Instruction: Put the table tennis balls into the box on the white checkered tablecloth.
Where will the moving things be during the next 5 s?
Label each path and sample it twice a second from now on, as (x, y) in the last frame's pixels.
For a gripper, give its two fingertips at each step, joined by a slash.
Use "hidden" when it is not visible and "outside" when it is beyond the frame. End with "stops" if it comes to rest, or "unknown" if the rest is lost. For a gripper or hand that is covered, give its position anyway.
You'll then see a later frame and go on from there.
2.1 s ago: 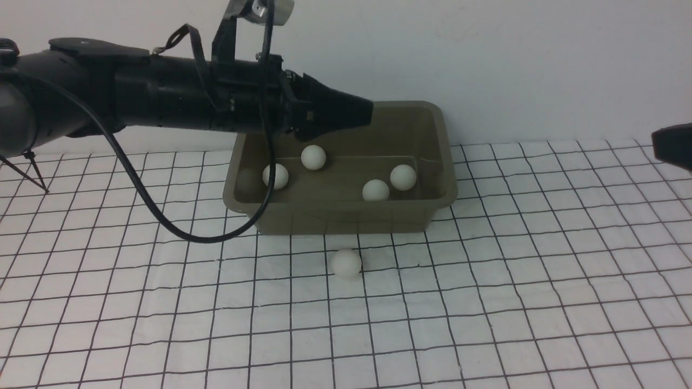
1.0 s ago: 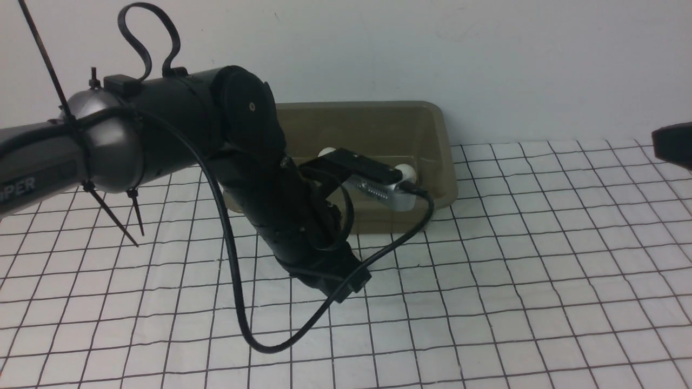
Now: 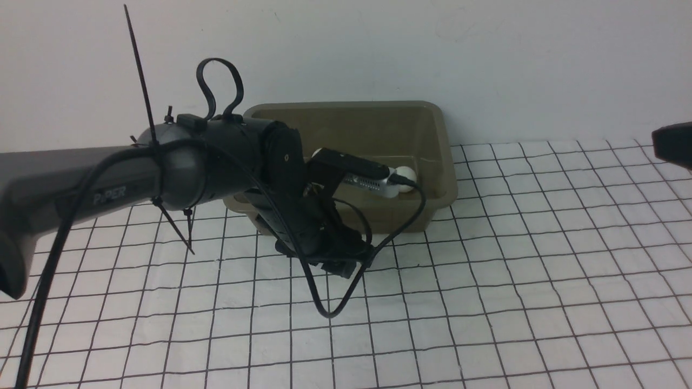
white table tennis ball: hidden (346, 264) (346, 264) hidden hidden hidden (348, 164) (355, 156) (372, 158) (380, 157) (371, 158)
robot's left gripper: (342, 252)/(378, 259) (346, 265)/(374, 271) (368, 257)/(392, 269) (332, 140)/(356, 150) (317, 149)/(344, 169) (317, 113)/(348, 134) (321, 118)/(350, 135) (319, 91)/(351, 108) (331, 50)/(368, 63) (406, 15)/(452, 13) (416, 4)/(460, 20)
robot's right gripper: (663, 140)/outside (663, 140)/outside (663, 139)/outside (662, 142)/outside (666, 125)/outside outside outside outside outside outside outside

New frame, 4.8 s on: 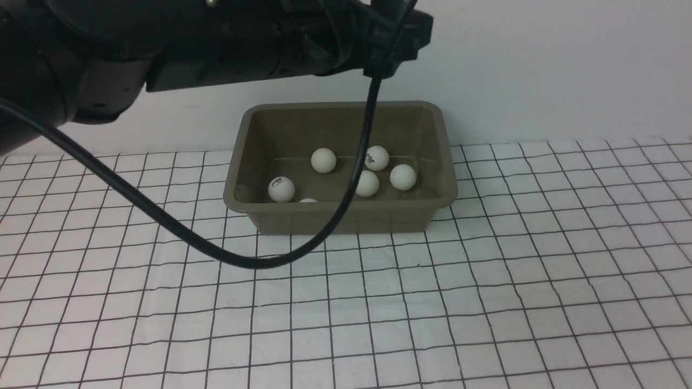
white table tennis ball: (376, 158) (362, 159) (363, 160) stops
robot's left gripper: (417, 18)/(462, 14) outside (158, 58)/(207, 82) outside/(47, 278) outside outside stops

